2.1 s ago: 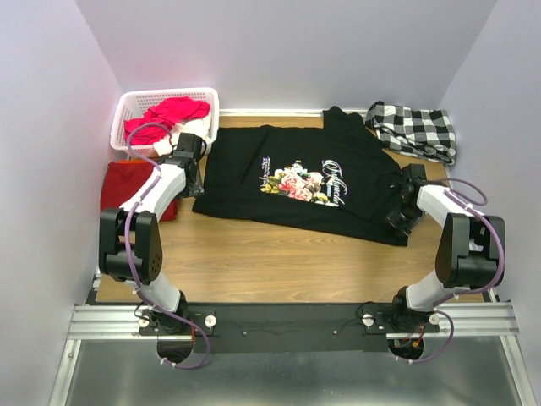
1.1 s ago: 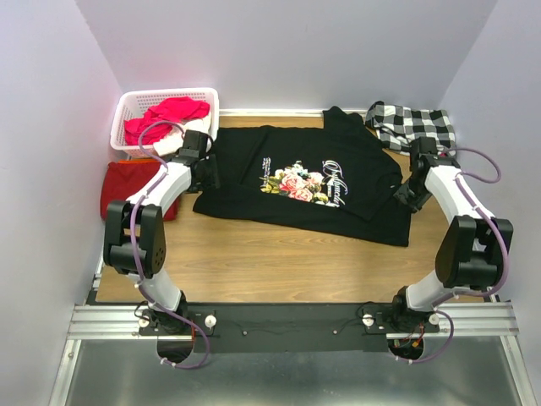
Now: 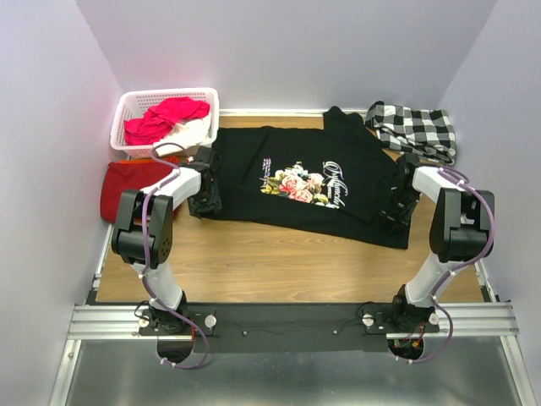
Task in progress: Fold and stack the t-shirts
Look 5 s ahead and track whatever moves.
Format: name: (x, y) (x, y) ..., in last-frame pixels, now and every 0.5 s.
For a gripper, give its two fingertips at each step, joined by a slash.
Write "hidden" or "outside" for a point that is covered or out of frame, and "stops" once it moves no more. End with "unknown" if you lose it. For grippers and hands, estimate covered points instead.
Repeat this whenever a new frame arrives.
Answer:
black floral print t-shirt: (308, 179) (309, 184) (311, 191) (311, 194) (311, 195) (311, 195) (311, 195) (308, 193) stops
robot's left gripper: (201, 218)/(216, 215) (207, 231)/(221, 228) (208, 248)/(221, 245) (197, 246)/(207, 243) (214, 188)/(224, 185) (221, 163)/(229, 161) (214, 170)/(222, 168) (203, 169)/(210, 167) (203, 161)/(214, 158) (205, 155)/(218, 153) (206, 161)/(219, 159)
robot's right gripper: (381, 229)/(391, 234) (383, 230)/(393, 235) (388, 237)/(398, 242) (394, 239)/(404, 244) (401, 210)/(412, 216) (398, 208)/(408, 215) (397, 207)/(407, 214) (395, 211)/(405, 218) (384, 223)/(393, 230) (372, 234)/(380, 241) (372, 231)/(378, 237)

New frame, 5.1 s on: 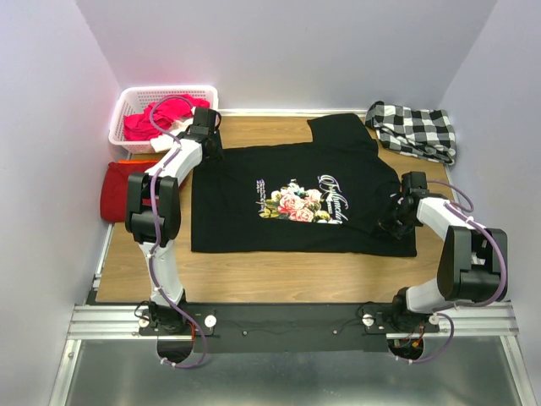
black floral print t-shirt: (307, 193) (307, 193) (307, 193) (307, 193) (307, 193) (307, 193) (307, 193) (307, 193) (307, 195) (309, 203) (309, 211)
robot's left gripper: (206, 162)/(219, 159) (206, 162)/(219, 160) (206, 161)/(219, 158) (206, 159)/(219, 156) (206, 159)/(219, 156) (206, 175)/(220, 173) (216, 216)/(230, 214) (212, 237)/(226, 234) (212, 245)/(225, 242) (211, 248)/(223, 245) (208, 255)/(220, 252)
robot's right gripper: (373, 232)/(377, 235) (374, 227)/(375, 227) (372, 206)/(372, 206) (351, 190)/(351, 190) (342, 186)/(349, 190) (359, 195)/(371, 201) (374, 221)/(387, 226) (376, 226)/(389, 232) (379, 229)/(392, 236) (382, 245)/(393, 253) (385, 251)/(397, 259)

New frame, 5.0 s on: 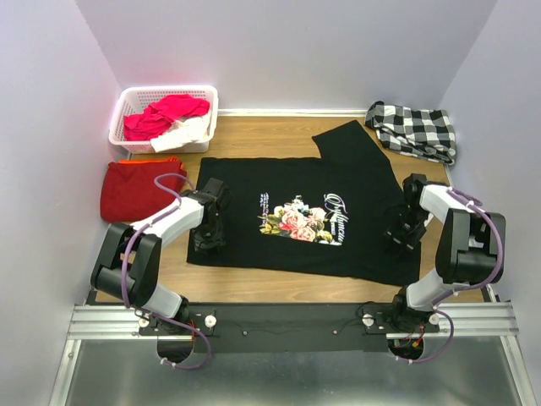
robot's left gripper: (208, 255)/(220, 252) (203, 175)/(229, 167) (203, 162)/(220, 158) (196, 158)/(211, 153) (198, 162)/(212, 158) (201, 165)/(212, 162) (202, 171)/(213, 167) (201, 181)/(213, 178) (217, 229)/(230, 226) (220, 243)/(233, 240) (217, 254)/(230, 251)
robot's right gripper: (385, 251)/(397, 259) (390, 213)/(401, 221) (390, 189)/(400, 197) (389, 188)/(399, 197) (389, 189)/(399, 197) (388, 189)/(398, 197) (388, 189)/(397, 197) (382, 201)/(392, 208) (375, 222)/(386, 228) (376, 228)/(387, 234) (377, 235)/(388, 241)

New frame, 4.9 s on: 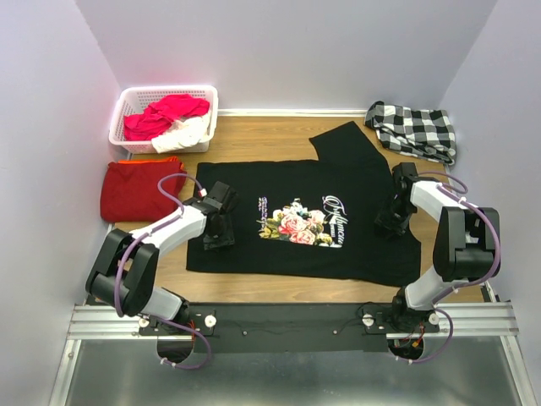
robot's left gripper: (219, 250)/(231, 247) (217, 263)/(230, 260) (220, 268)/(233, 265) (214, 213)/(236, 206) (205, 175)/(228, 166) (200, 174)/(218, 168) (195, 173)/(211, 168) (202, 170)/(209, 168) stops
robot's right gripper: (377, 234)/(387, 240) (379, 245)/(390, 251) (383, 241)/(394, 247) (385, 220)/(397, 227) (383, 193)/(402, 205) (381, 197)/(399, 209) (381, 198)/(398, 210) (381, 200)/(398, 211) (380, 197)/(397, 209) (378, 148)/(394, 157) (362, 137)/(377, 142)

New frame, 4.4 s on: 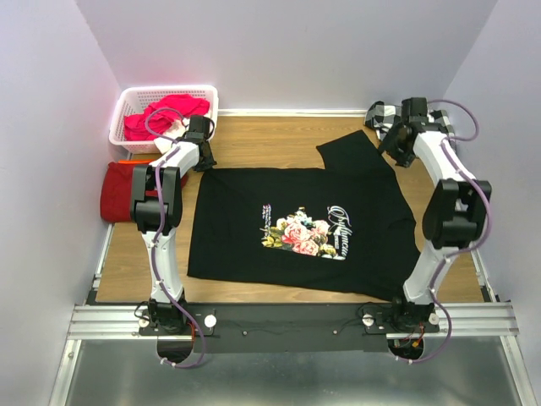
robot's left gripper: (206, 169)/(206, 169) (206, 169)/(206, 169) (206, 169)/(206, 169) (206, 169)/(206, 169) (207, 169)/(207, 169) (207, 164)/(207, 164) (207, 153)/(207, 153) (206, 152)/(206, 152) (202, 161)/(202, 161) stops
robot's right gripper: (381, 153)/(397, 163) (364, 142)/(379, 147) (356, 131)/(371, 136) (354, 133)/(366, 135) (356, 135)/(359, 135) (365, 136)/(365, 136) (377, 118)/(377, 118) (389, 118)/(389, 118) (391, 154)/(391, 154) (405, 163)/(405, 163) (417, 168)/(417, 168)

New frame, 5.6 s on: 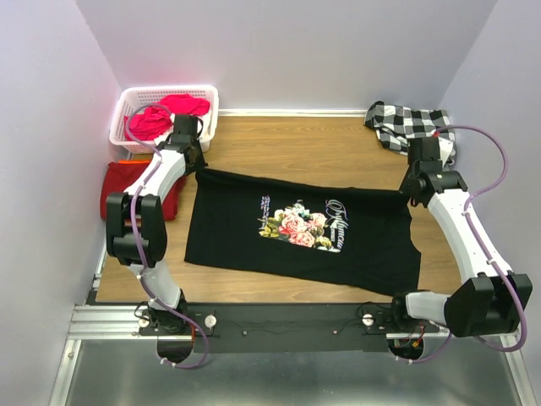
robot's left gripper: (198, 169)/(198, 169) (198, 193)/(198, 193) (199, 201)/(199, 201) (199, 206)/(199, 206) (197, 211)/(197, 211) (190, 207)/(193, 206) (182, 209)/(187, 208) (169, 212)/(193, 203) (189, 196)/(210, 189) (200, 207)/(220, 202) (208, 184)/(228, 180)
robot's right gripper: (413, 191)/(413, 191) (408, 208)/(408, 208) (403, 226)/(403, 226) (393, 242)/(394, 243) (385, 250)/(392, 254) (381, 234)/(389, 239) (376, 224)/(383, 228) (374, 224)/(381, 228) (372, 209)/(380, 212) (372, 207)/(379, 210) (381, 195)/(388, 198)

